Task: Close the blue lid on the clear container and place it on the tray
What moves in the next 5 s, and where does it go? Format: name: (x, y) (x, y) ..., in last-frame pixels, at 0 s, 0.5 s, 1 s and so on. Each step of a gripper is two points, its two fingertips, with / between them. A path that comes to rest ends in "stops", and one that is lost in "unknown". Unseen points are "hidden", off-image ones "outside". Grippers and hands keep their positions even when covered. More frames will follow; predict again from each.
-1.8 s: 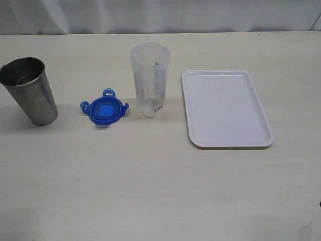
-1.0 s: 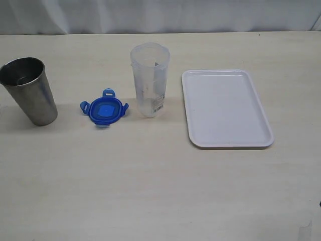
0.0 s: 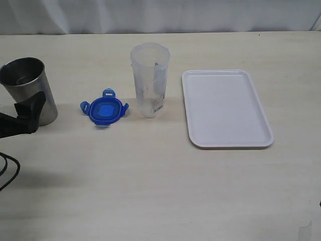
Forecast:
steel cup: (30, 90) (30, 90) (30, 90) (30, 90) (32, 89) (44, 91) (51, 54) (80, 43) (109, 33) (126, 26) (127, 24)
robot's left gripper: outside/(40, 94) (10, 93)/(54, 98) (19, 89)/(60, 94) (20, 80)/(61, 85) (22, 80)/(58, 85) (38, 82)/(68, 88) (46, 45)/(75, 52) (80, 9)/(109, 20) (114, 8)/(140, 23) (123, 9)/(145, 35) (125, 5)/(144, 35)

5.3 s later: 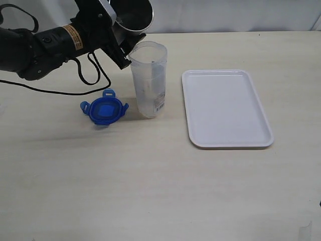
steel cup: (127, 24) (127, 22) (125, 22) (125, 23) (125, 24) (125, 25) (125, 26) (125, 26) (123, 25) (115, 25) (86, 35)
robot's left gripper: (125, 5)/(144, 35) (123, 5)/(144, 33) outside/(141, 30) (121, 0)/(138, 34) (121, 2)/(134, 38) (123, 2)/(133, 38) (124, 2)/(132, 38) (124, 2)/(131, 38) (121, 2)/(134, 38) (111, 8)/(137, 24) (42, 10)/(72, 17)

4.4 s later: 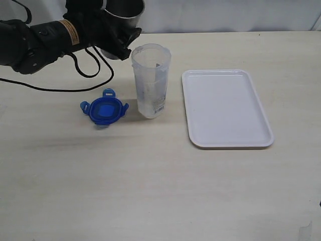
steel cup: (121, 24) (92, 33) (63, 43) (40, 52) (40, 60) (40, 64) (40, 64) (39, 64) (38, 64) (43, 62) (50, 55)
robot's left gripper: (115, 8)/(139, 30) (60, 5)/(90, 13) (25, 21)/(56, 27) (33, 44)/(61, 49) (33, 54)/(60, 58) (33, 55)/(60, 59) (26, 52)/(62, 56) (27, 61)/(62, 65) (14, 75)/(52, 77) (36, 79)/(43, 80) (50, 69)/(50, 69)

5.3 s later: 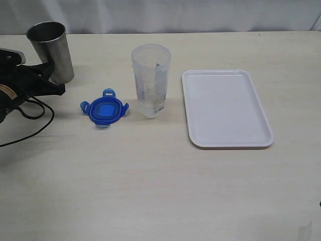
robot's left gripper: (51, 65)/(51, 65) (49, 74)/(49, 74) (52, 97)/(52, 97) (40, 115)/(40, 115) (64, 109)/(82, 111) (14, 91)/(36, 95) (65, 99)/(83, 102) (78, 106)/(95, 109) (80, 106)/(97, 109) (76, 103)/(92, 106) (79, 105)/(90, 106)

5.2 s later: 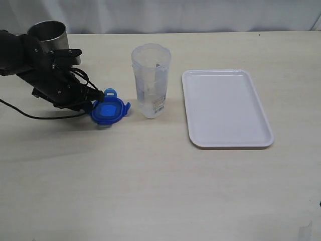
blue lid: (108, 109) (113, 115) (106, 109) (99, 121) (96, 131) (97, 132) (97, 131) (98, 123) (91, 99) (89, 14) (126, 3)
robot's left gripper: (81, 107)/(92, 108) (92, 106)/(96, 106) (92, 95)/(93, 95) (84, 100)/(84, 100) (74, 112)/(82, 114) (70, 117)/(86, 121) (74, 117)/(83, 119) (83, 119)/(85, 120) (79, 86)/(81, 86) outside outside

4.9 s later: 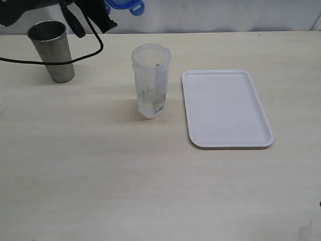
blue lid: (123, 0) (138, 13) (142, 25) (142, 28) (143, 23) (146, 25) (150, 31) (147, 25) (144, 31) (145, 38) (147, 45)
robot's left gripper: outside outside outside (134, 11)/(134, 13) (133, 2)/(134, 3) (136, 9)/(137, 11) (143, 14)/(143, 16) (139, 8)/(140, 9) (136, 19)/(136, 21) (146, 20)/(146, 22) (148, 31)/(148, 33)

